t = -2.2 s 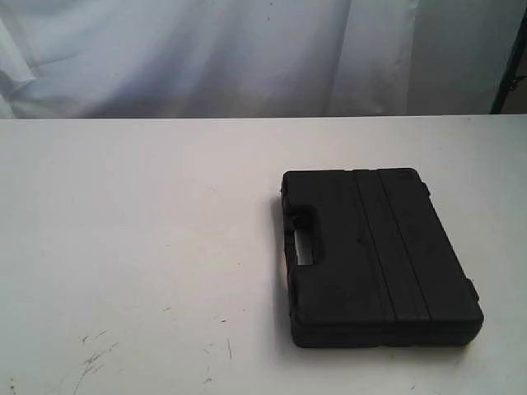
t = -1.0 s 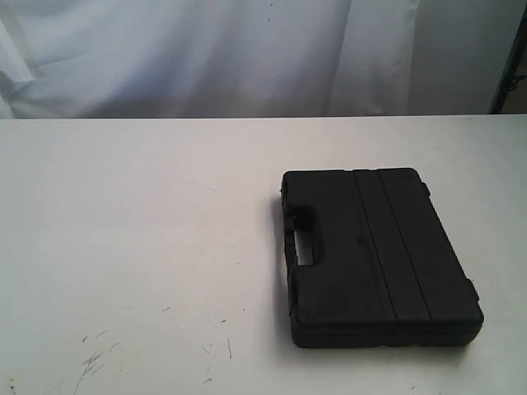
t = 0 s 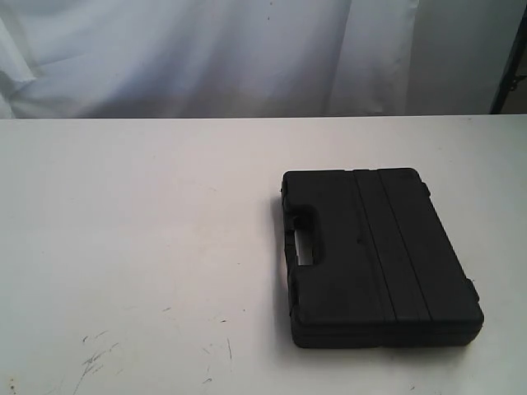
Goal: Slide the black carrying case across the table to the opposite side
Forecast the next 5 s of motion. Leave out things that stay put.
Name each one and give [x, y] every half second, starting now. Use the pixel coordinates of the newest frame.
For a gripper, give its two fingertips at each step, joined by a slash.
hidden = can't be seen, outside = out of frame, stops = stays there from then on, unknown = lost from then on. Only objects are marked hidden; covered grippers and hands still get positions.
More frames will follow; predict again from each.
black carrying case: [375, 257] [375, 257] [375, 257] [375, 257] [375, 257] [375, 257] [375, 257] [375, 257] [375, 257] [367, 256] [353, 255]
robot's right gripper: outside outside [490, 230]/[490, 230] [467, 157]/[467, 157] [357, 159]/[357, 159] [300, 199]/[300, 199] [290, 210]/[291, 210] [263, 223]/[294, 224] [275, 237]/[305, 238] [279, 248]/[303, 249] [272, 248]/[283, 249]

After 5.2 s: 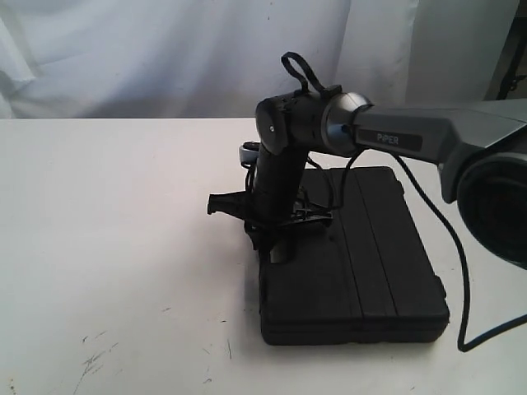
black carrying case: [347, 254] [308, 248] [278, 243] [264, 241] [257, 239] [252, 239] stops
robot's right gripper: [256, 246]/[266, 247] [217, 234]/[227, 235] [189, 229]/[199, 231] [177, 221]/[186, 224] [173, 213]/[182, 217] [173, 214]/[182, 218] [166, 215]/[184, 222] [163, 215]/[185, 224] [159, 212]/[188, 224] [160, 194]/[191, 206] [213, 135]/[213, 135]

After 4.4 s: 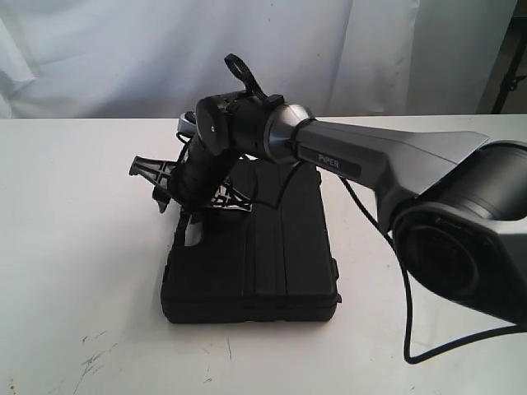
robot's right gripper: [163, 207]/[193, 218] [191, 131]/[192, 131] [241, 108]/[241, 108] [301, 71]/[301, 71] [380, 117]/[380, 117] outside outside outside outside outside outside

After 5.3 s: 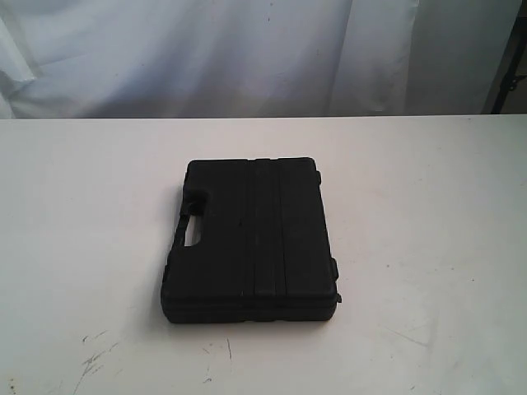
robot's left gripper: outside outside outside outside outside outside [49, 180]/[49, 180] [96, 162]/[96, 162] [137, 171]/[137, 171] [158, 190]/[159, 190] [160, 208]/[189, 207]

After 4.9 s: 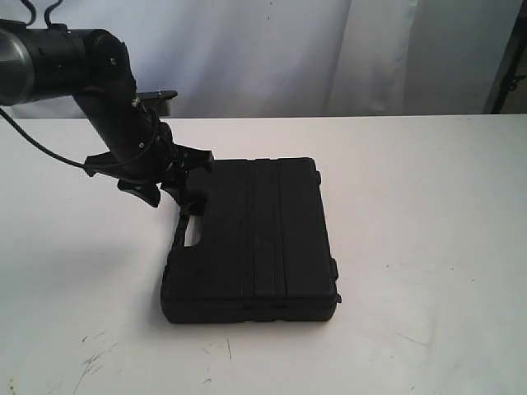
black carrying case: [252, 241] [252, 241] [252, 241] [246, 243] [212, 250] [163, 249] [133, 248] [114, 248] stops
robot's left gripper: [160, 204]/[188, 204] [164, 222]/[193, 221] [172, 233]/[200, 230] [182, 239]/[193, 238] [144, 245]/[154, 245] [97, 244]/[108, 244] [69, 241]/[80, 242] [49, 240]/[59, 241] [44, 239]/[54, 240] [28, 230]/[72, 233] [23, 172]/[45, 172]

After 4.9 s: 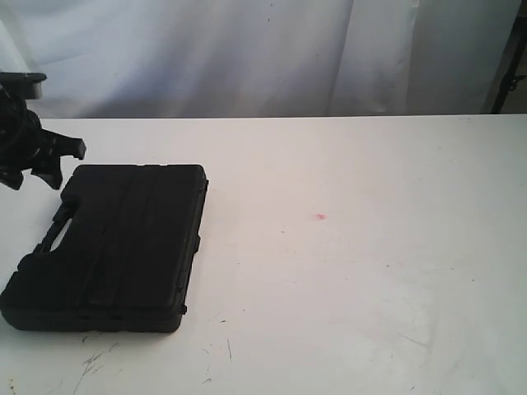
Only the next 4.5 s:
robot's left gripper: [20, 187]/[61, 187] outside outside outside outside outside outside stops

